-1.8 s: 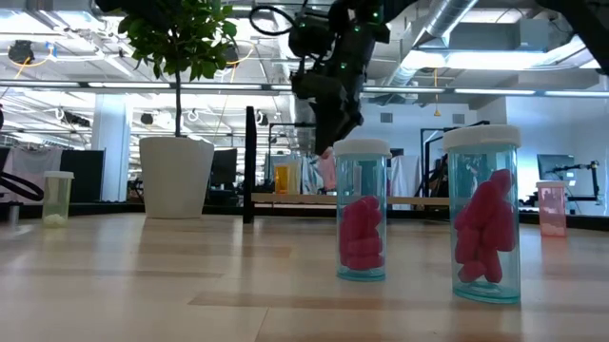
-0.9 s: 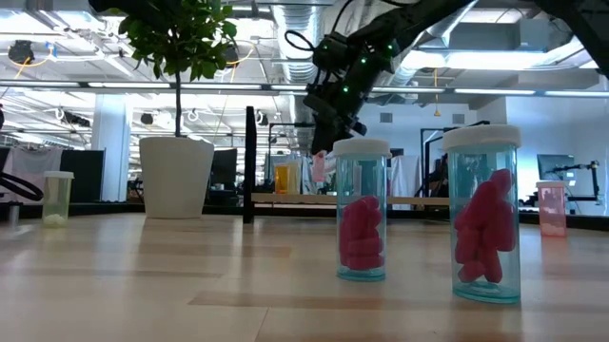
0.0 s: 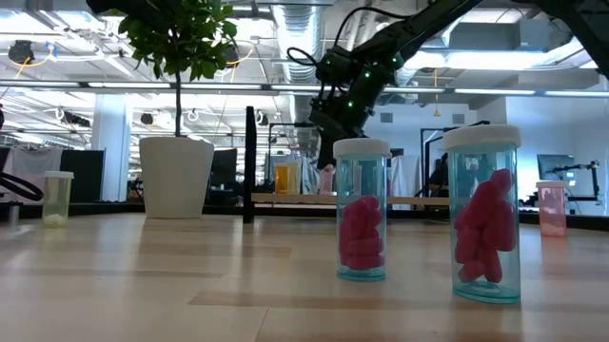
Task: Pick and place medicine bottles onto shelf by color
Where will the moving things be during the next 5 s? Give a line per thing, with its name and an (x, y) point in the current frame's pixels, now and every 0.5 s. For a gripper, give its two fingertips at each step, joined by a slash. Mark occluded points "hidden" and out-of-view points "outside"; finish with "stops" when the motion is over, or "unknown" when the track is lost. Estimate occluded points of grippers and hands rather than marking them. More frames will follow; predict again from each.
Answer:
robot's right gripper: (316, 168)/(323, 169) (313, 167)/(320, 168) (314, 167)/(321, 168) (314, 167)/(321, 168) (314, 167)/(321, 168) (315, 167)/(322, 168) (314, 167)/(323, 168) (325, 158)/(336, 160) (339, 132)/(349, 135) (396, 119)/(405, 124) (494, 119)/(500, 120)

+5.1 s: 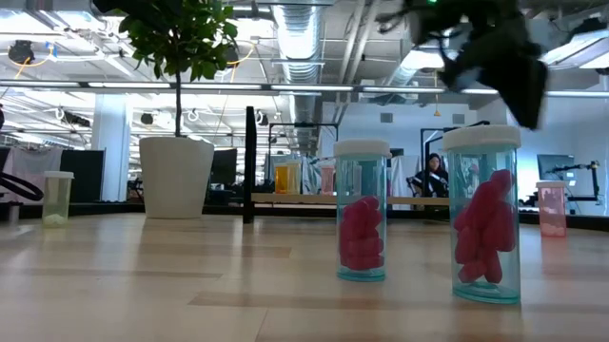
pink medicine bottle: (552, 208) (552, 208) (552, 208) (552, 208) (552, 208) (552, 208) (551, 208) hidden (420, 162) (416, 166) (409, 172)
robot's left gripper: (167, 33)/(179, 21) (167, 33)/(180, 21) (168, 33)/(181, 21) (175, 38)/(188, 27) stops
robot's right gripper: (528, 127)/(539, 129) (485, 125)/(506, 141) (467, 146)/(484, 161) (520, 166)/(530, 170) (554, 187)/(557, 184) (558, 202)/(556, 197) (561, 200)/(559, 196) (480, 161)/(485, 163) (421, 153)/(431, 156) (414, 163)/(425, 165) (408, 171)/(415, 170)

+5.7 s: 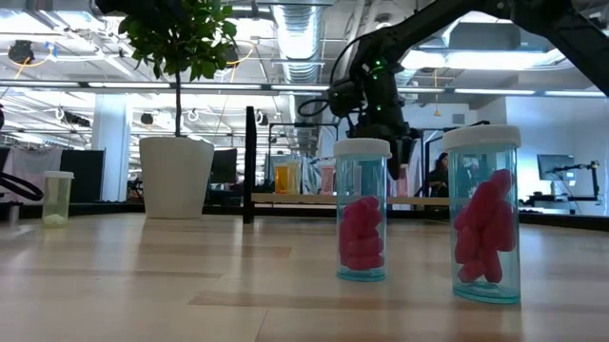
robot's left gripper: (171, 39)/(186, 30) (171, 39)/(186, 30) (171, 39)/(186, 30) (176, 40)/(191, 32) (192, 73)/(207, 62) (184, 105)/(190, 100) (183, 97)/(185, 91) (180, 91)/(181, 83) (158, 76)/(160, 62) (18, 34)/(26, 3) outside
robot's right gripper: (399, 179)/(407, 177) (397, 179)/(407, 177) (408, 166)/(417, 163) (396, 123)/(406, 123) (403, 67)/(419, 73) (408, 34)/(429, 45) (407, 18)/(429, 33) (409, 9)/(432, 25) outside/(432, 4) outside outside

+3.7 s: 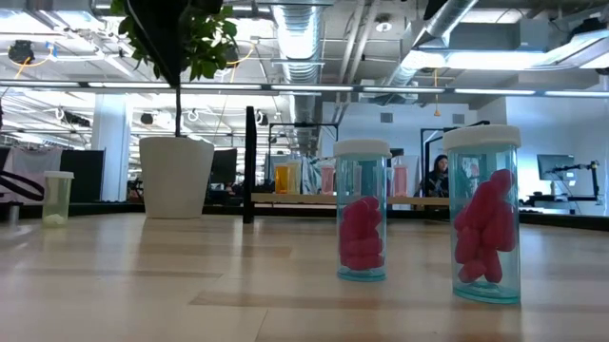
orange medicine bottle: hidden hidden hidden hidden hidden hidden hidden hidden hidden (77, 160) (136, 157)
robot's left gripper: (174, 86)/(175, 76) (126, 62)/(132, 42) outside outside outside outside outside outside outside (54, 147)/(61, 137) (180, 134)/(189, 122)
robot's right gripper: (405, 2)/(429, 20) outside outside outside outside outside outside stops

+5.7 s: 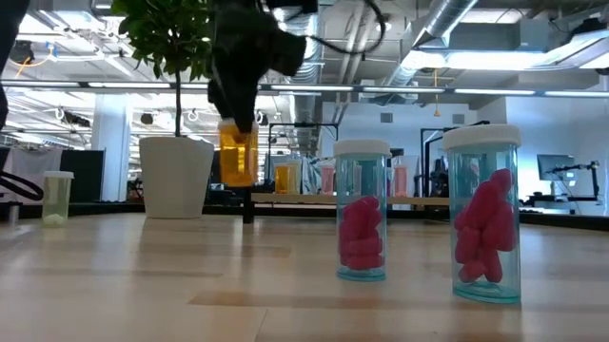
orange medicine bottle: (239, 153) (260, 169) (282, 186) (299, 199) stops
robot's left gripper: (238, 143)/(243, 134) (286, 164)/(286, 163) (300, 181)/(303, 181) (297, 187)/(301, 189) (298, 188)/(303, 189) (299, 182)/(305, 182) (300, 127)/(305, 120) (305, 82)/(314, 66) (337, 62)/(354, 16) (360, 89)/(392, 33) (369, 148)/(406, 119)

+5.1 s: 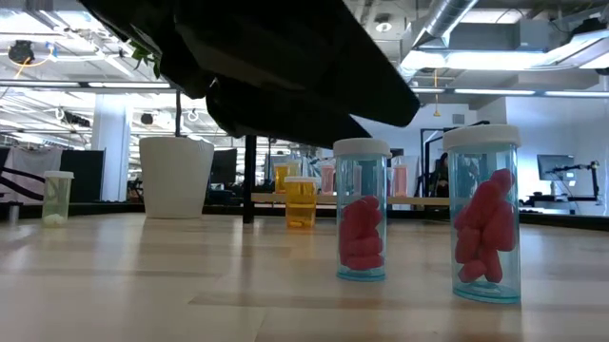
blue bottle with red pills: (362, 209) (361, 209) (364, 208) (377, 206) (391, 198) (387, 174) (379, 156) (371, 139) (366, 147) (362, 156) (360, 166)
robot's left gripper: (369, 148)/(406, 121) (354, 184)/(385, 175) (368, 198)/(382, 194) (386, 199)/(399, 194) (395, 199)/(405, 196) (393, 165)/(399, 162) (374, 152)/(378, 150) (374, 136)/(378, 135) (367, 146)/(370, 146) (364, 159)/(367, 160) (363, 165)/(365, 166)

